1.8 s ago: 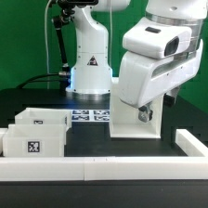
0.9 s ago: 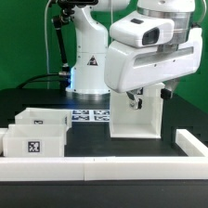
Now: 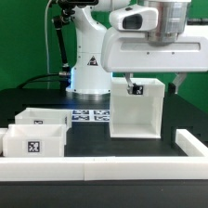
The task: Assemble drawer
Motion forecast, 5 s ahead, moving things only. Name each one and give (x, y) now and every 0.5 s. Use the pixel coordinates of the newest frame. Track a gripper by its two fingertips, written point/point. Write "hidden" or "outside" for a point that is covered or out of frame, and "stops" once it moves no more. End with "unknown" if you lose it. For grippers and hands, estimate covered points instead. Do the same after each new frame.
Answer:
white drawer housing: (137, 108) (137, 108) (137, 108) (137, 108) (137, 108) (134, 107) (130, 107) (131, 110) (132, 115) (135, 119) (140, 123)
gripper: (136, 92)/(169, 91) (139, 70)/(169, 70) (137, 75)/(168, 76) (141, 81)/(169, 82) (142, 86)/(170, 86) (145, 87)/(161, 87) (152, 87)/(154, 87) (152, 87)/(154, 87) (155, 93)/(157, 92) (156, 93)/(158, 93) (167, 99)/(169, 99)

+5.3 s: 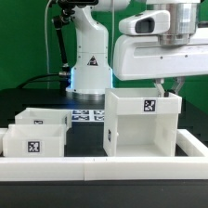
white drawer housing: (142, 125) (137, 124) (137, 123) (145, 124) (157, 124) (166, 126) (171, 128) stops
gripper: (167, 99)/(169, 99) (169, 101)/(171, 101) (166, 103)/(168, 103) (171, 104)/(173, 104) (174, 105)/(175, 105) (177, 108)/(178, 108) (185, 111)/(186, 111) (180, 108)/(192, 114) (172, 89)/(198, 94) (164, 83)/(196, 85) (148, 85)/(189, 81)

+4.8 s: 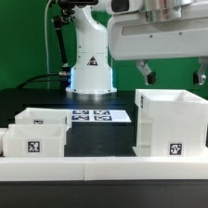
white drawer with knob: (34, 142) (34, 142) (34, 142) (34, 142) (34, 142) (34, 142) (34, 142) (34, 142) (34, 142) (36, 142) (47, 138)
gripper: (153, 83)/(193, 82) (143, 88)/(181, 81) (84, 94)/(122, 88) (79, 97)/(116, 91) (43, 119)/(78, 115) (41, 123)/(77, 119) (39, 139)/(73, 136) (41, 146)/(75, 143) (52, 145)/(65, 144) (59, 145)/(61, 145) (68, 141)/(70, 141)

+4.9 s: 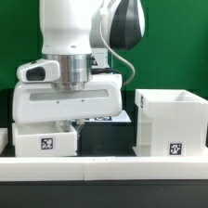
white drawer with knob: (45, 139) (55, 133) (58, 139) (67, 143) (82, 143) (95, 144) (100, 144) (107, 146) (114, 146) (119, 146) (124, 147)
gripper: (64, 143)/(66, 143) (76, 134)/(78, 133) (69, 140)/(71, 139) (67, 141)/(68, 141) (80, 141)/(80, 140) (84, 142)/(84, 141) (90, 142)/(90, 141) (99, 143)/(99, 142) (100, 143)/(100, 143) (109, 143)/(109, 143) (113, 143)/(113, 143)

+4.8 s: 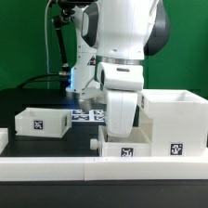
white drawer with knob: (124, 146) (125, 147) (127, 148) (128, 148) (128, 148) (128, 148) (128, 148) (128, 148) (128, 148) (134, 148) (144, 147)
gripper: (111, 144)/(111, 143) (116, 143)/(116, 143) (116, 144)/(116, 143) (117, 147)/(115, 139) (113, 129)/(111, 119) (101, 127)/(96, 116) (83, 143)/(79, 131) (80, 154)/(77, 140) (90, 154)/(86, 140) (107, 153)/(101, 139) (114, 151)/(112, 136)

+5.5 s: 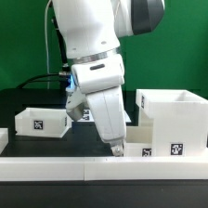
white drawer with knob: (144, 147) (163, 146) stops
gripper: (119, 152)/(114, 138) (137, 151)/(130, 137) (139, 151)/(132, 137) (115, 150)/(109, 135) (74, 134)/(78, 122) (63, 123)/(69, 113) (59, 123)/(74, 112) (38, 113)/(64, 107) (35, 112)/(64, 107) (40, 112)/(70, 109) (45, 121)/(73, 120)

